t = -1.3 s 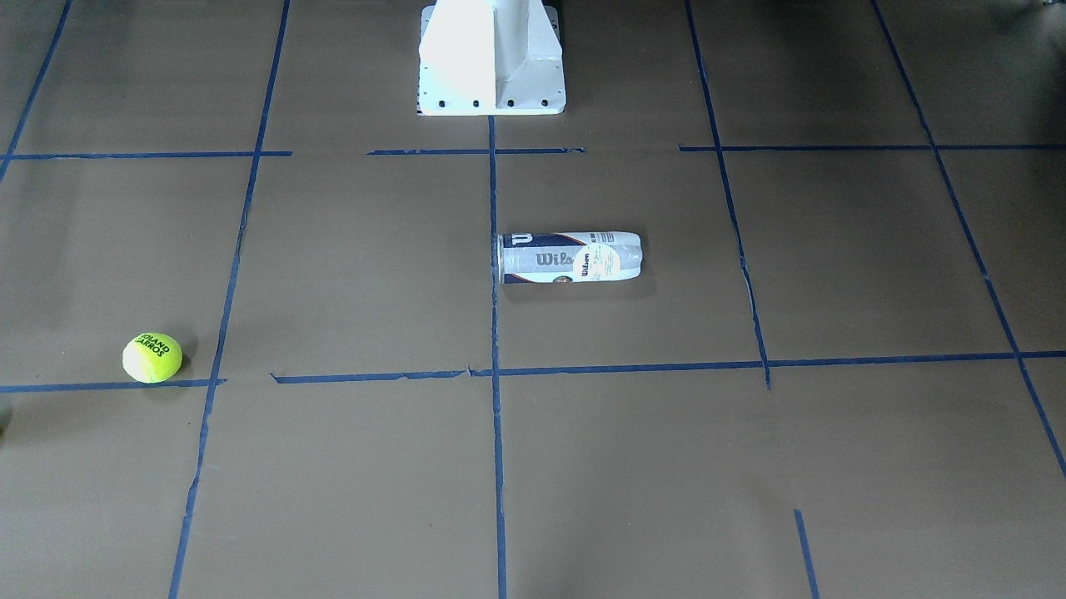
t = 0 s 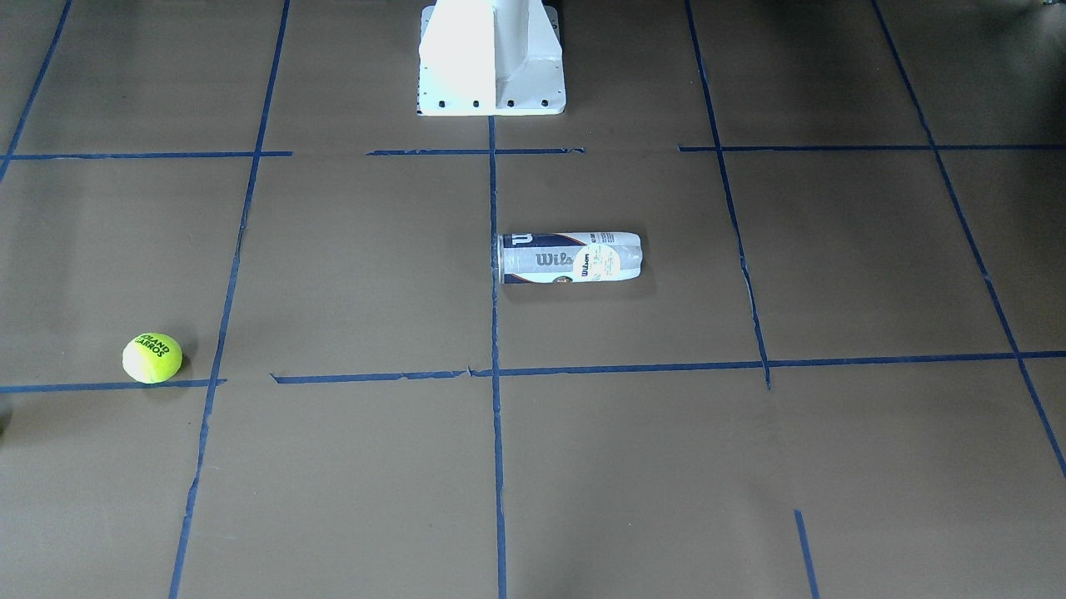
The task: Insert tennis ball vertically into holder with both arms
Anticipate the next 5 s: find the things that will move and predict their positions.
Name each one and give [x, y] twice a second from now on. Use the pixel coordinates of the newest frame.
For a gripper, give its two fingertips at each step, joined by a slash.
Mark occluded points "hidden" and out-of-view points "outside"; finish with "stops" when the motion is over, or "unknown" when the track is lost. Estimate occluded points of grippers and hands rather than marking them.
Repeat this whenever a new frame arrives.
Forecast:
robot's left gripper: outside outside/[1034, 304] [919, 370]/[855, 316] [734, 351]/[688, 293] [607, 289]/[575, 239] [540, 250]/[522, 203] [527, 252]/[516, 206] [531, 264]/[522, 219] [530, 275]/[522, 231] [526, 285]/[519, 242] [524, 287]/[517, 246]

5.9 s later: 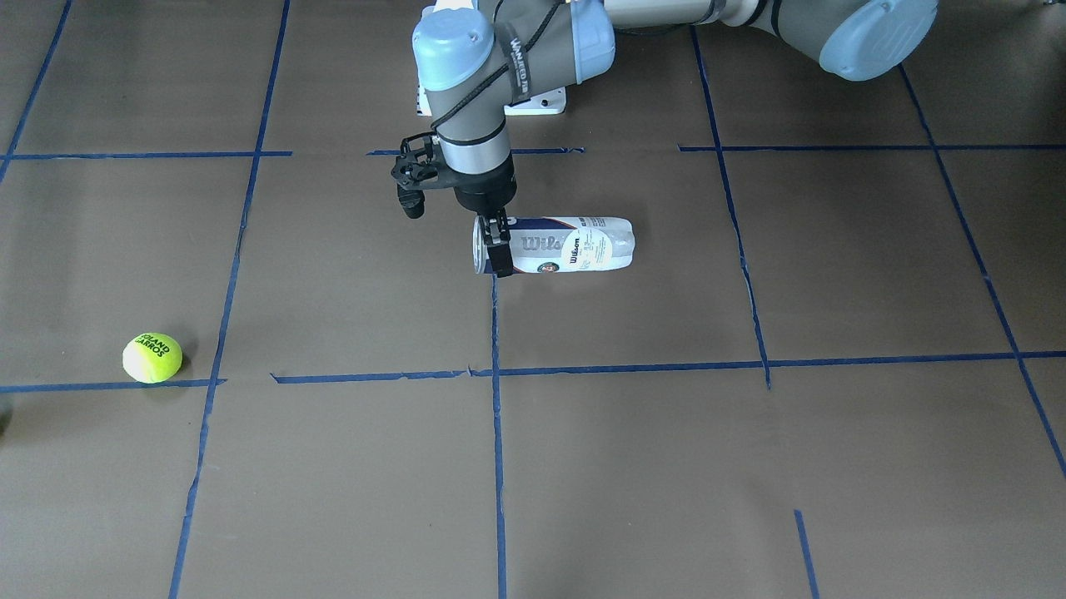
white tennis ball can: [553, 245] [520, 230] [488, 215] [483, 222] [493, 240] [500, 251] [506, 258] stops
robot's left gripper: [496, 273]/[488, 239] [451, 266]/[435, 226] [449, 241]/[429, 196] [461, 229]/[444, 183] [479, 254]/[461, 212] [489, 266]/[469, 221] [496, 275]/[472, 227] [503, 278]/[476, 227] [511, 281]/[483, 228] stops
robot's right gripper: outside outside outside outside outside outside outside outside outside [59, 304]/outside [125, 323]/[49, 344]

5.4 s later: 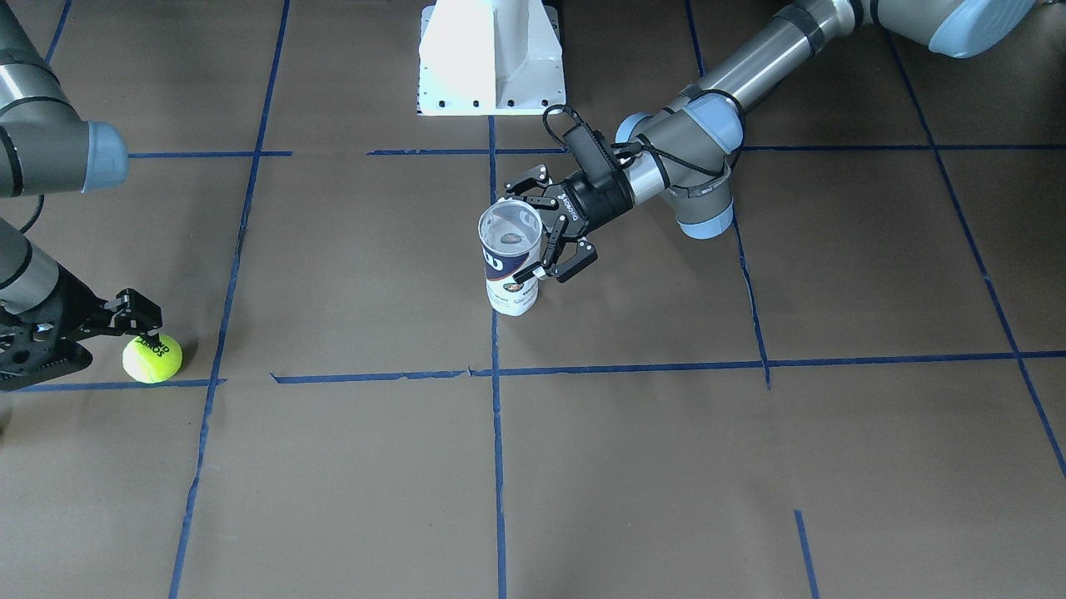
yellow tennis ball: [152, 358] [152, 358] [156, 360] [171, 368] [239, 299] [351, 222] [441, 197] [506, 204] [510, 208] [509, 210] [508, 218]
robot's right gripper: [153, 342]/[81, 363] [176, 343]/[108, 364] [188, 344]/[126, 363] [199, 357]/[151, 373] [260, 306]/[208, 319] [397, 208]/[344, 216] [497, 180]/[444, 183] [536, 203]/[483, 204] stops

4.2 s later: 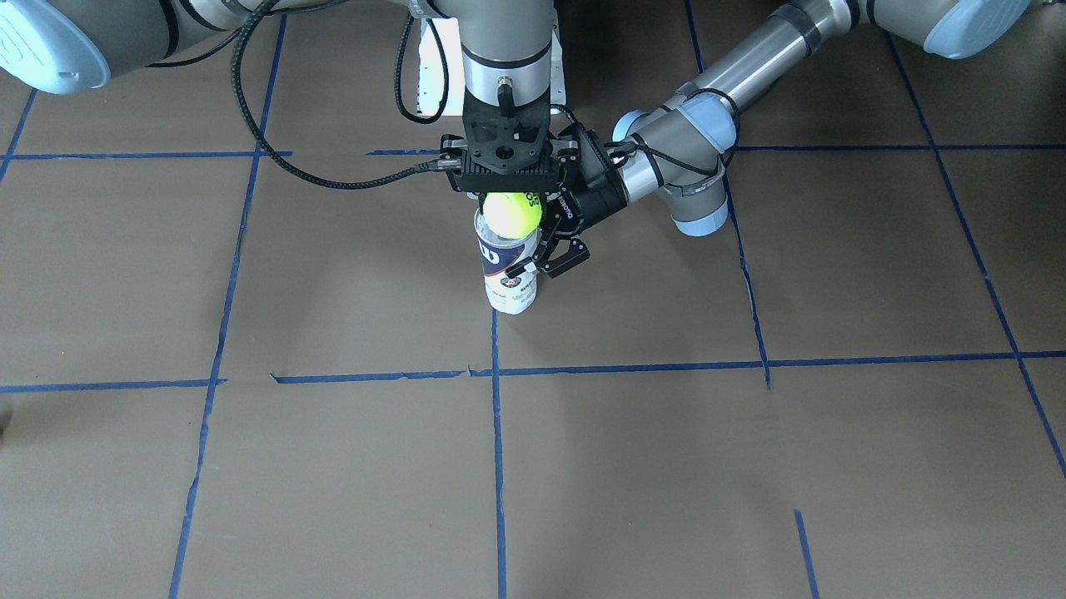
yellow tennis ball: [511, 210] [508, 211] [509, 227] [514, 250] [518, 274] [521, 275] stops
robot's left gripper: [505, 276]/[480, 229] [505, 277]/[480, 229] [505, 277]/[480, 230] [505, 277]/[480, 230] [506, 278]/[482, 231] [515, 280]/[491, 236] [526, 281]/[502, 237] stops
robot's right gripper: [539, 210]/[487, 210] [535, 210]/[484, 209] [536, 209]/[480, 208] [545, 205]/[472, 204] [522, 212]/[448, 215] [421, 243]/[342, 253] [301, 282]/[215, 299] [115, 343]/[21, 373] outside outside outside

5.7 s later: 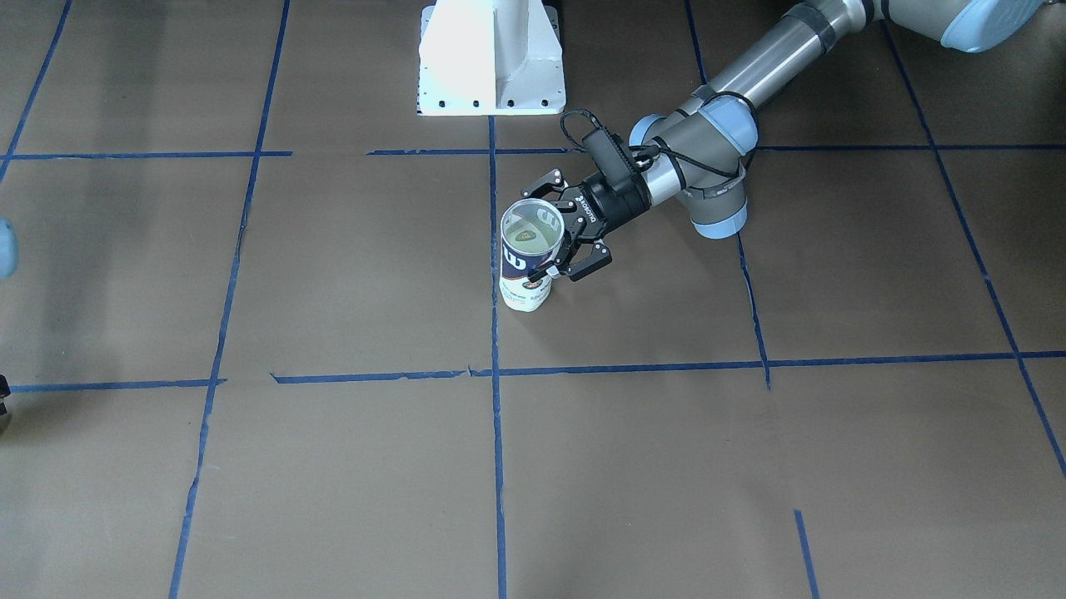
yellow tennis ball: hidden hidden [15, 394] [171, 321] [328, 246] [448, 199] [487, 211] [525, 224] [525, 261] stops
robot's left gripper: [526, 280]/[502, 236] [525, 280]/[501, 236] [524, 279]/[500, 235] [523, 279]/[499, 235] [523, 279]/[499, 235] [521, 279]/[496, 235] [521, 279]/[496, 235] [521, 279]/[497, 236] [522, 281]/[498, 237] [531, 283]/[501, 232] [528, 261]/[495, 203]
robot's right gripper: outside outside [46, 382]/outside [240, 288]/[179, 301] [406, 219]/[346, 225] [493, 193]/[437, 197] [548, 199]/[493, 199] [560, 193]/[496, 193] [564, 189]/[489, 190] [510, 202]/[433, 208] [390, 245]/[307, 257]

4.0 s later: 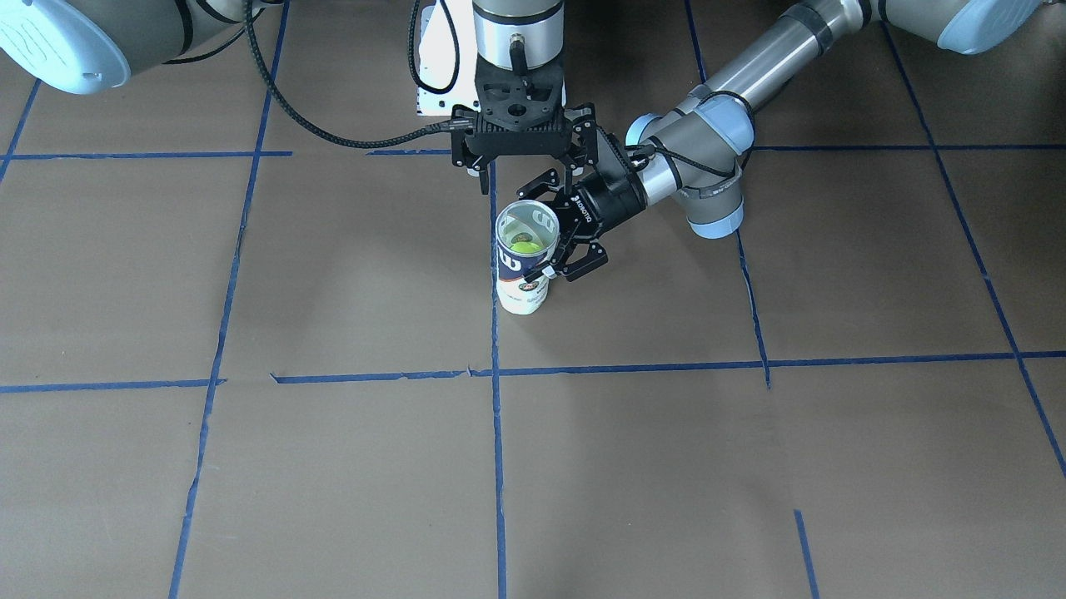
robot's left gripper: [522, 281]/[498, 237] [531, 282]/[501, 231] [528, 261]/[495, 204] [564, 303]/[519, 245] [668, 393]/[606, 339] [815, 452]/[734, 405] [978, 466]/[884, 437] outside/[1009, 386] outside outside outside/[1056, 204]
robot's right gripper: [563, 189]/[488, 190] [505, 204]/[428, 210] [384, 247]/[300, 259] [202, 290]/[106, 313] outside outside outside outside outside outside outside

